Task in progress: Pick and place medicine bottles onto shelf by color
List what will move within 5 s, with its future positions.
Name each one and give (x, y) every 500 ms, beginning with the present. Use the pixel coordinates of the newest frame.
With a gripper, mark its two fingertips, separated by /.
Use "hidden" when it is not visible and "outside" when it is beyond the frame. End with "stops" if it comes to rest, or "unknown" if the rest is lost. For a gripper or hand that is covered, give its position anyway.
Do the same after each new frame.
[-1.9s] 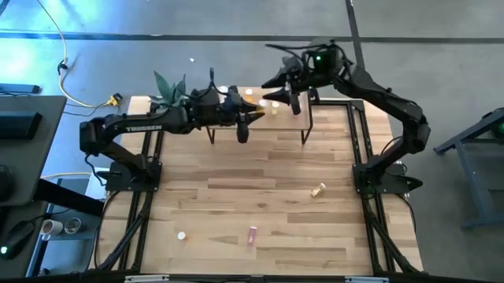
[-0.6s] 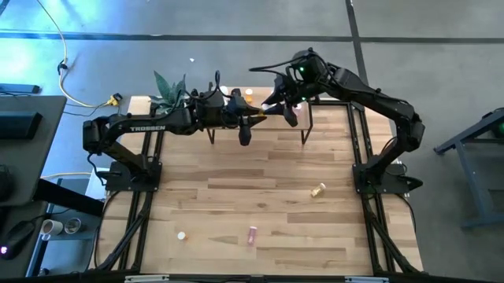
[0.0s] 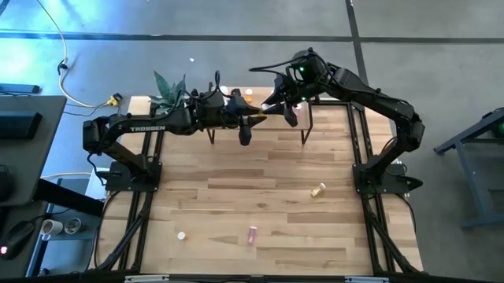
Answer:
orange bottle with white cap: (263, 110) (258, 104) (254, 98) (251, 101) (250, 105) stops
robot's left gripper: (265, 111)/(266, 117) (256, 105)/(260, 117) (234, 88)/(241, 99) (220, 83)/(229, 94) (219, 87)/(228, 97) (219, 87)/(228, 97) (220, 87)/(228, 98) (219, 88)/(227, 99) (219, 90)/(227, 100) (220, 103)/(226, 114) (210, 139)/(213, 151)
robot's right gripper: (263, 113)/(262, 107) (263, 107)/(263, 102) (254, 93)/(254, 88) (247, 105)/(248, 101) (248, 108)/(249, 104) (248, 109)/(249, 104) (247, 110)/(249, 103) (246, 108)/(248, 101) (247, 104)/(249, 97) (256, 100)/(259, 93) (257, 111)/(259, 104)

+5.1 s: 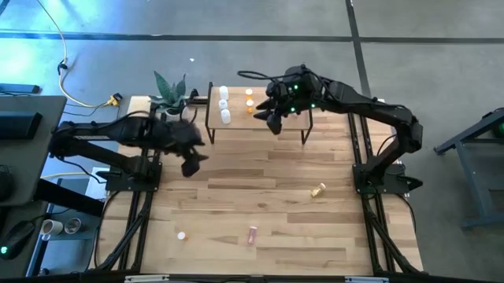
robot's left gripper: (205, 146)/(208, 158) (194, 173)/(195, 187) (191, 180)/(192, 195) (191, 180)/(192, 194) (194, 171)/(196, 184) (195, 163)/(197, 178) (192, 154)/(193, 169) stops
robot's right gripper: (254, 116)/(257, 109) (250, 150)/(251, 143) (265, 181)/(268, 174) (261, 206)/(268, 202) (258, 215)/(266, 210) (246, 224)/(256, 223) (247, 241)/(257, 242) (245, 238)/(255, 240) (249, 237)/(259, 239) (252, 240)/(260, 241) (251, 241)/(255, 241)

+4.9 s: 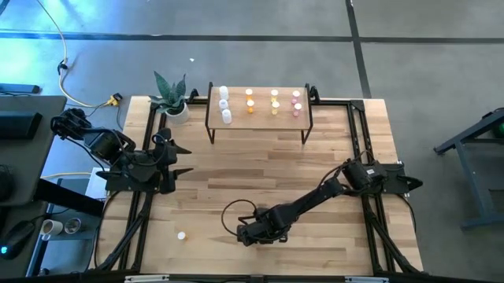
pink bottle with white cap: hidden hidden (209, 188) (191, 181) (190, 163) (191, 157) (191, 156) (192, 156) (195, 146) (215, 138) (236, 132)
robot's left gripper: (192, 154)/(193, 169) (185, 151)/(185, 166) (185, 160)/(182, 174) (189, 163)/(183, 178) (193, 153)/(187, 169) (199, 149)/(195, 164) (198, 153)/(196, 161) (198, 154)/(196, 160) (201, 143)/(200, 150) (216, 136)/(217, 142) (240, 131)/(241, 136)
robot's right gripper: (253, 241)/(257, 241) (228, 224)/(232, 224) (207, 198)/(210, 195) (191, 186)/(194, 181) (189, 169)/(191, 163) (189, 164)/(191, 158) (189, 164)/(191, 158) (190, 164)/(192, 158) (210, 160)/(214, 148) (233, 129)/(235, 116) (240, 129)/(239, 116)

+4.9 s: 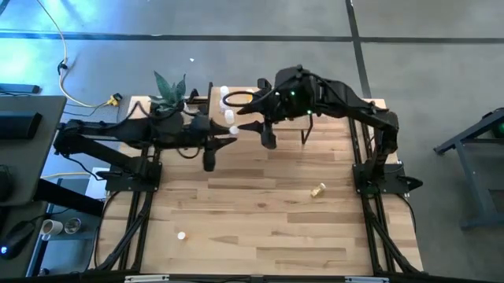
pink bottle with white cap: (234, 133) (247, 127) (248, 125) (248, 123) (250, 122) (251, 119) (257, 103) (276, 88) (300, 89) (304, 104) (298, 119)
robot's left gripper: (236, 132)/(237, 138) (249, 126)/(251, 132) (251, 124)/(252, 130) (251, 122)/(252, 128) (251, 122)/(253, 128) (249, 119)/(252, 131) (227, 93)/(234, 107) (209, 80)/(217, 93) (206, 75)/(215, 88) (203, 70)/(212, 82) (203, 70)/(212, 83)
robot's right gripper: (239, 128)/(238, 115) (246, 128)/(245, 117) (248, 129)/(247, 118) (248, 128)/(247, 119) (248, 127)/(247, 120) (249, 122)/(249, 115) (254, 103)/(257, 97) (268, 87)/(271, 81) (302, 87)/(306, 82) (303, 105)/(307, 101) (295, 119)/(298, 115)

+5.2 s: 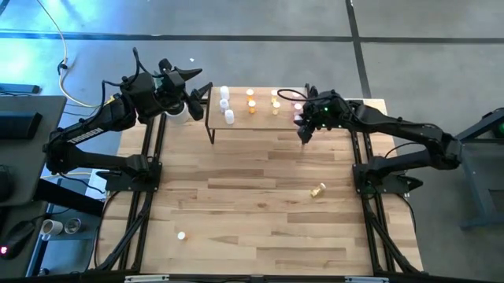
robot's left gripper: (203, 70)/(212, 83) (203, 70)/(212, 83) (203, 70)/(212, 83) (203, 70)/(212, 83) (203, 70)/(212, 83) (203, 79)/(212, 91) (203, 91)/(209, 104) (206, 116)/(209, 128) (198, 164)/(199, 175) (183, 199)/(183, 211) (179, 220)/(179, 234)
robot's right gripper: (294, 121)/(297, 117) (294, 120)/(297, 116) (294, 120)/(297, 116) (294, 120)/(298, 115) (294, 117)/(299, 111) (296, 115)/(301, 110) (295, 139)/(302, 137) (304, 157)/(311, 155) (303, 159)/(310, 155) stops

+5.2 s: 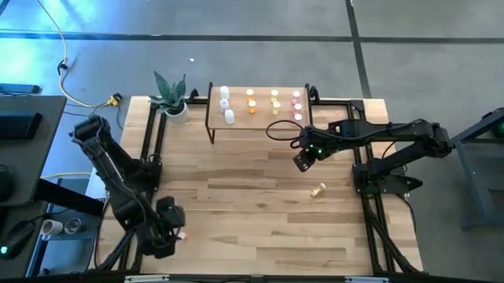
orange bottle with white cap: (182, 237) hidden hidden hidden hidden hidden hidden hidden (223, 171) (224, 132) (232, 108)
robot's left gripper: (180, 225)/(181, 238) (183, 229)/(184, 242) (182, 229)/(185, 242) (183, 229)/(184, 240) (182, 233)/(183, 240) (184, 234)/(185, 241) (185, 233)/(187, 240) (201, 217)/(202, 223) (219, 176)/(220, 183) (223, 128)/(225, 134) (227, 100)/(229, 106)

